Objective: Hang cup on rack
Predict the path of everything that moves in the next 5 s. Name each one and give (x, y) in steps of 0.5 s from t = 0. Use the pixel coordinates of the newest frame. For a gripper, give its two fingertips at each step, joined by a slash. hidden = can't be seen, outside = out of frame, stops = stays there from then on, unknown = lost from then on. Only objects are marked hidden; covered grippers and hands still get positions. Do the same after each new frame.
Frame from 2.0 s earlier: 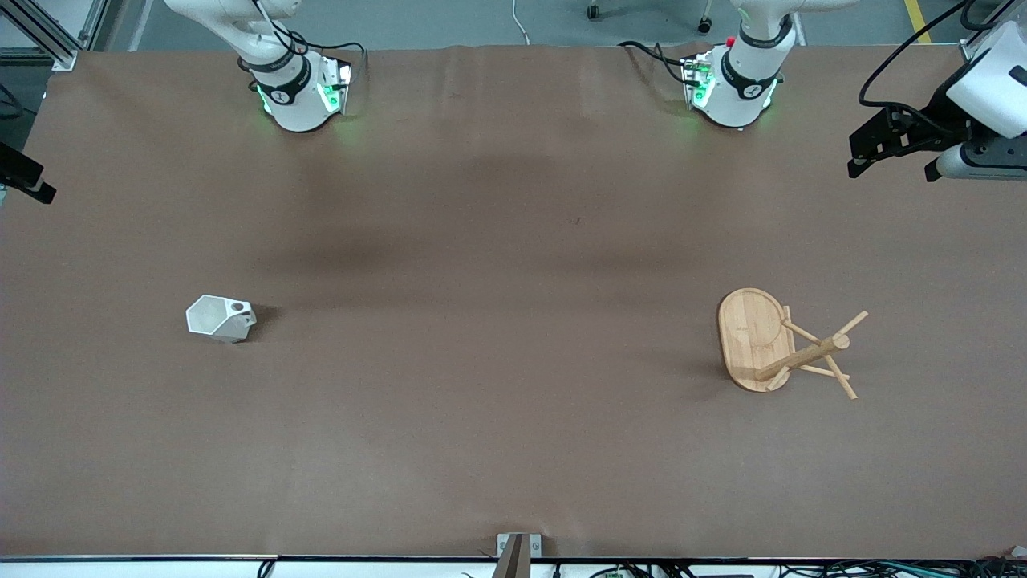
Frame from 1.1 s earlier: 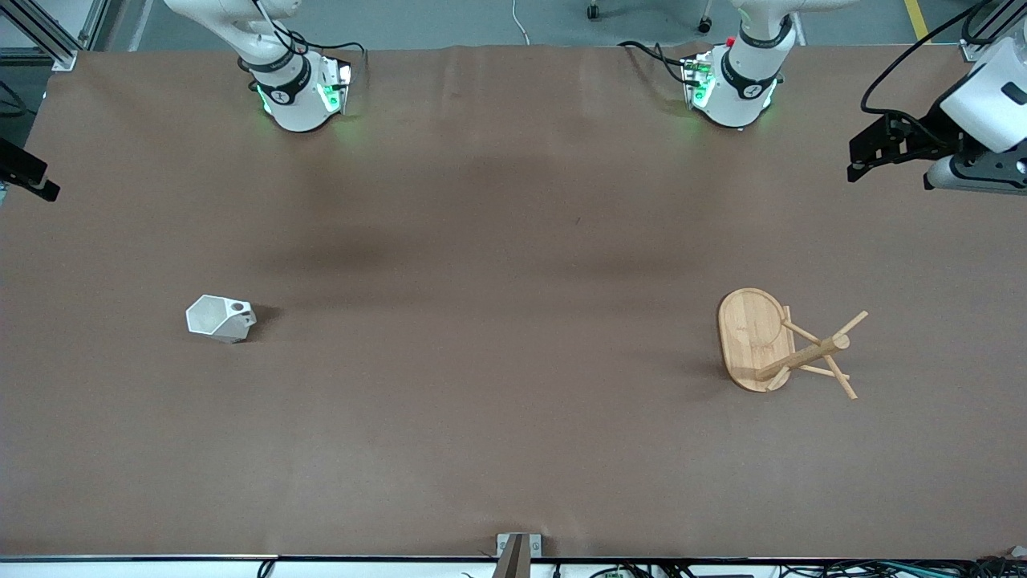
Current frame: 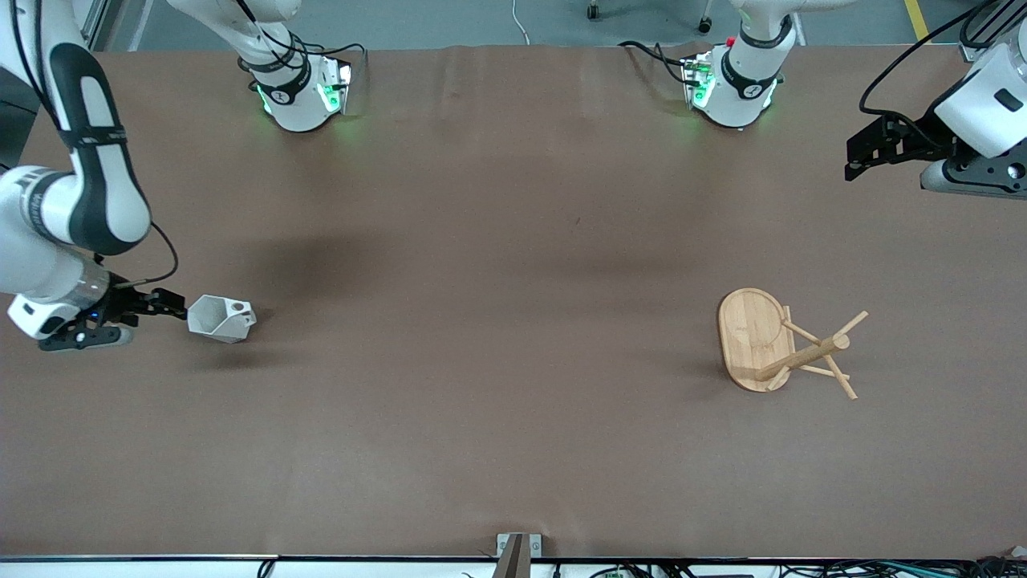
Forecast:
white faceted cup: (220, 318) (220, 318) (221, 321) (271, 316) (322, 311) (420, 269) (508, 223) (537, 201) (543, 195) stops
robot's left gripper: (850, 175)/(919, 183) (851, 177)/(921, 185) (852, 178)/(922, 185) (849, 183)/(918, 191) (843, 197)/(909, 205) (822, 192)/(888, 204) (709, 125)/(770, 155) (624, 107)/(678, 147) (580, 135)/(621, 182) (559, 153)/(592, 198) (556, 161)/(584, 208)
robot's right gripper: (136, 322)/(182, 315) (172, 325)/(206, 319) (198, 326)/(200, 325) (196, 322)/(198, 322) (277, 318)/(278, 318) (426, 274)/(427, 274) (506, 224)/(508, 223) (526, 209)/(527, 208) (532, 201)/(533, 200) stops

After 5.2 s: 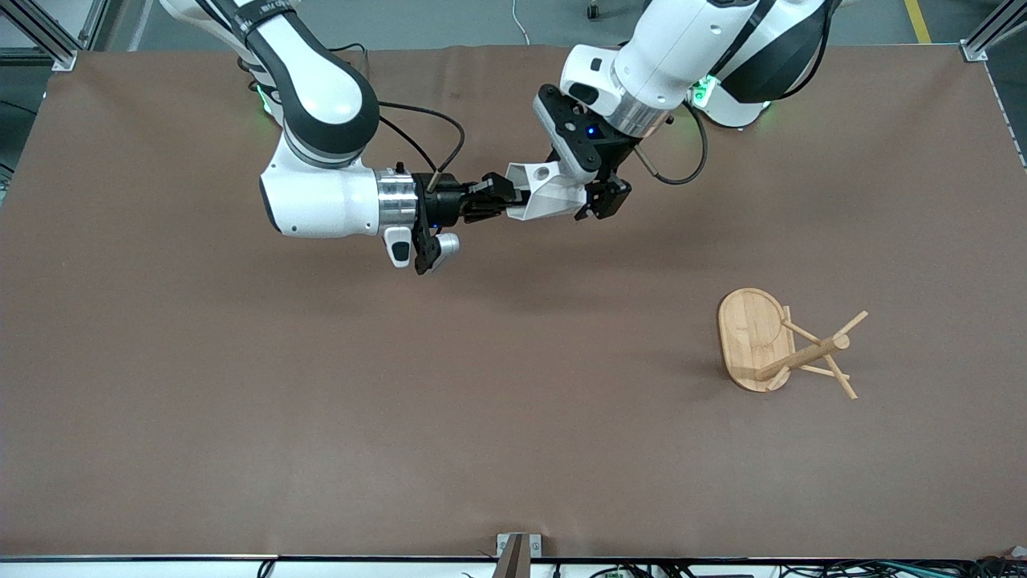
white faceted cup: (547, 189) (545, 192) (544, 194) (544, 198) (547, 204) (612, 237) (686, 259) (710, 260) (720, 269) (732, 284) (745, 298)
robot's left gripper: (554, 165)/(581, 212) (551, 171)/(576, 218) (551, 176)/(570, 214) (555, 178)/(572, 216) (564, 183)/(580, 221) (621, 208)/(644, 246) (687, 227)/(719, 259) (711, 224)/(744, 253) (727, 243)/(761, 266) (731, 256)/(764, 278) (746, 266)/(779, 286)
robot's right gripper: (536, 197)/(537, 196) (535, 201)/(536, 200) (533, 204)/(534, 203) (532, 200)/(538, 195) (461, 240)/(485, 218) (265, 308)/(306, 302) (92, 286)/(149, 292) outside/(41, 220) outside/(64, 207) stops

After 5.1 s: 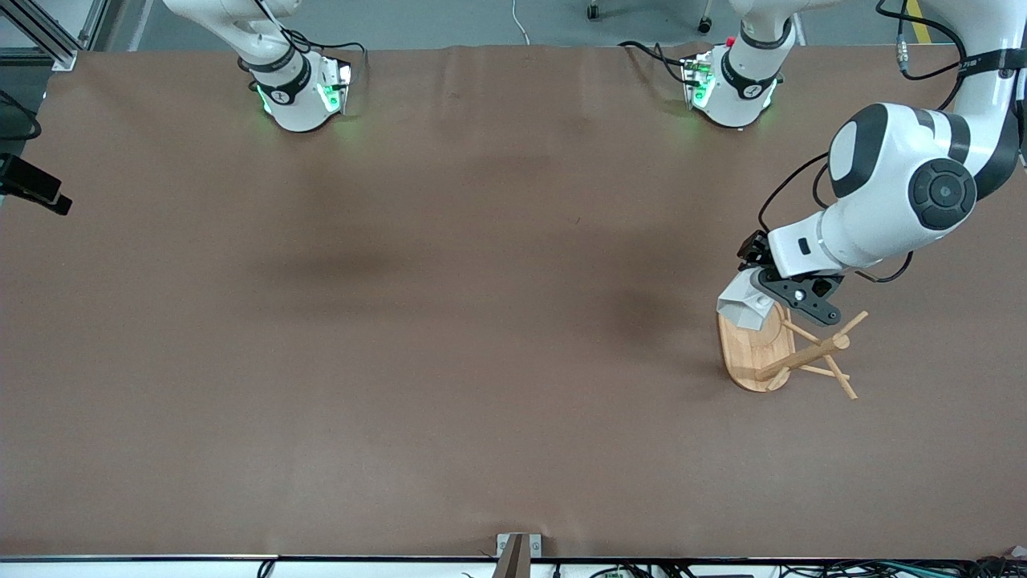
white faceted cup: (746, 300) (746, 313) (751, 321) (762, 324) (772, 327) (778, 335) (780, 346) (784, 350) stops
robot's left gripper: (746, 267)/(780, 288) (741, 279)/(776, 298) (744, 288)/(780, 307) (750, 291)/(786, 309) (761, 294)/(797, 311) (771, 298)/(807, 313) (773, 298)/(820, 315) (812, 284)/(866, 297) (868, 228)/(931, 241) (872, 181)/(939, 189) (869, 178)/(939, 185)

